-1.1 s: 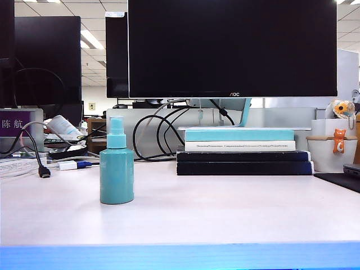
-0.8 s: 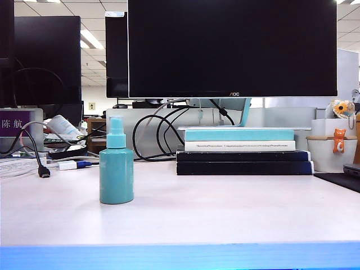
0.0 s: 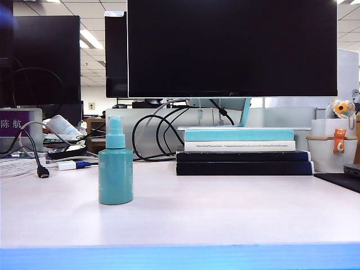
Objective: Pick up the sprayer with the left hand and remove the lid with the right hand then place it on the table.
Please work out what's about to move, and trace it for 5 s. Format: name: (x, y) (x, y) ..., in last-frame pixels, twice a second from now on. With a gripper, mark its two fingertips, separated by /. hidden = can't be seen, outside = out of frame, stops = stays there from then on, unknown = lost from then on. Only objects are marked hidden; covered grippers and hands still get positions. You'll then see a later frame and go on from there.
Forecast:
teal spray bottle: (116, 166) (116, 166) (116, 166) (119, 159) (140, 126) (202, 79) (246, 47) (253, 52) (248, 86) (222, 133) (185, 139)
clear plastic lid: (116, 125) (116, 125) (116, 125) (118, 119) (133, 87) (190, 37) (225, 5) hidden hidden (260, 85) (277, 150)
robot's left gripper: (20, 19)/(46, 9) (67, 114)/(71, 117) (99, 166)/(101, 170) (126, 174)/(133, 178) (155, 136)/(155, 125) (221, 92)/(218, 64) (280, 50)/(277, 12) (279, 57)/(278, 20) (267, 107)/(275, 82) (230, 151)/(244, 144) (195, 138)/(207, 139)
robot's right gripper: outside outside/(299, 10) (288, 11)/(295, 40) (287, 14)/(295, 42) (270, 15)/(276, 45) outside/(243, 37) outside/(218, 23) (218, 3)/(218, 16) (221, 39)/(224, 48) (245, 74)/(250, 78) (260, 153)/(266, 155)

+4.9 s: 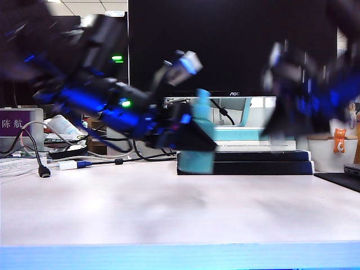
teal spray bottle: (197, 137) (145, 145) (140, 162) (141, 162) (141, 162) (139, 162) stops
clear plastic lid: (277, 141) (274, 178) (264, 179) (261, 180) (265, 181) stops
robot's left gripper: (207, 146)/(219, 147) (153, 150)/(164, 151) (148, 167)/(159, 170) (145, 171)/(165, 176) (137, 156)/(164, 161) (89, 91)/(119, 90) outside outside outside outside outside
robot's right gripper: (259, 135)/(265, 137) (256, 172)/(263, 173) (250, 180)/(256, 181) (242, 183)/(259, 186) (233, 168)/(267, 177) (243, 84)/(277, 97) outside outside outside outside outside

